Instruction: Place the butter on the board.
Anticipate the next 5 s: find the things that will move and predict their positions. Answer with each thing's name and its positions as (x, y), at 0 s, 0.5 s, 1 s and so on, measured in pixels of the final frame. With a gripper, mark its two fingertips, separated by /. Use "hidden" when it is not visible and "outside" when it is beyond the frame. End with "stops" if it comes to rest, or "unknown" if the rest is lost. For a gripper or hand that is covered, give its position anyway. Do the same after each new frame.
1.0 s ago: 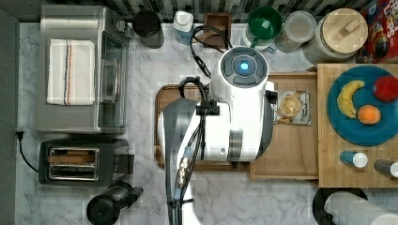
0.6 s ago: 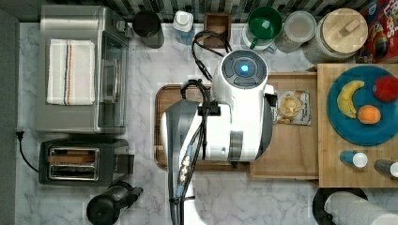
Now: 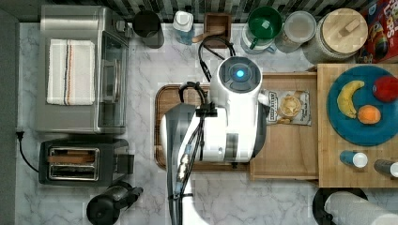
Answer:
gripper: (220, 122)/(217, 117) (205, 134)/(203, 128) (191, 143)/(189, 138) (181, 140)/(180, 135) (176, 139)/(175, 134) (175, 145)/(175, 140) (179, 157)/(177, 144) (178, 167)/(173, 143) (177, 166)/(173, 141) stops

